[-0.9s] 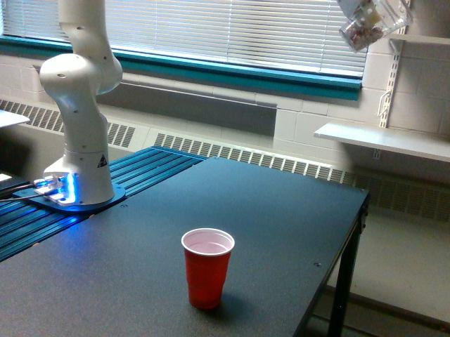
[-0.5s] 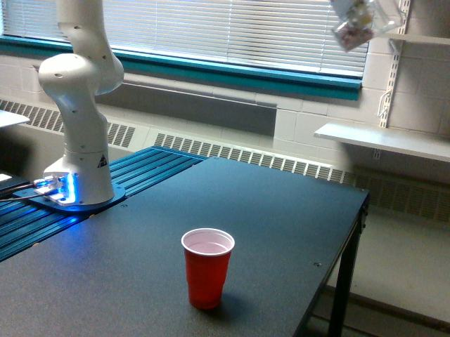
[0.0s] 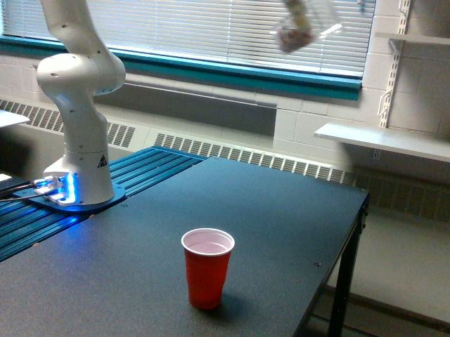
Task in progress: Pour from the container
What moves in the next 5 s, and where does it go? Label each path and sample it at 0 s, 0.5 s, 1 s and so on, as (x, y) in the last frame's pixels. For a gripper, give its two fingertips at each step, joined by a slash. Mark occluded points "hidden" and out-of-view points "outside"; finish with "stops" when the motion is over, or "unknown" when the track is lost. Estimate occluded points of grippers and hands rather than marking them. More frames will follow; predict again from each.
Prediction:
clear plastic cup: (308, 25) (217, 62) (183, 111) (162, 143) (162, 149) (161, 156) (167, 170) (183, 174) (194, 177) (187, 189) (192, 191)
red and white candies: (295, 39) (202, 72) (169, 118) (150, 148) (152, 154) (154, 160) (160, 172) (177, 177) (187, 179) (182, 190) (188, 197)
gripper: (301, 28)/(301, 29) (209, 69)/(211, 69) (155, 138)/(159, 138) (159, 148)/(162, 147) (155, 163)/(158, 162) (151, 158)/(155, 157) (156, 173)/(160, 172) (173, 171)/(177, 169) (184, 176)/(187, 174) (177, 184)/(181, 183) (183, 186)/(186, 184)

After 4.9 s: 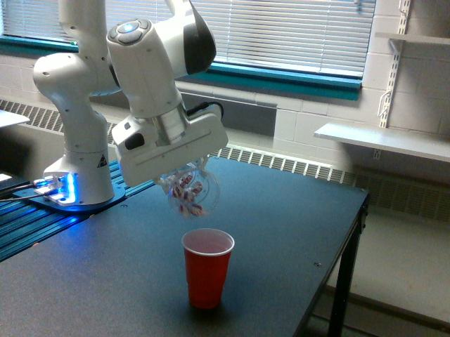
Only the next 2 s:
clear plastic cup: (191, 190) (195, 196) (199, 197) (203, 199) (203, 199)
red and white candies: (187, 196) (191, 203) (199, 217) (206, 229) hidden
gripper: (182, 184)/(186, 183) (186, 189)/(190, 187) (195, 189)/(199, 187) stops

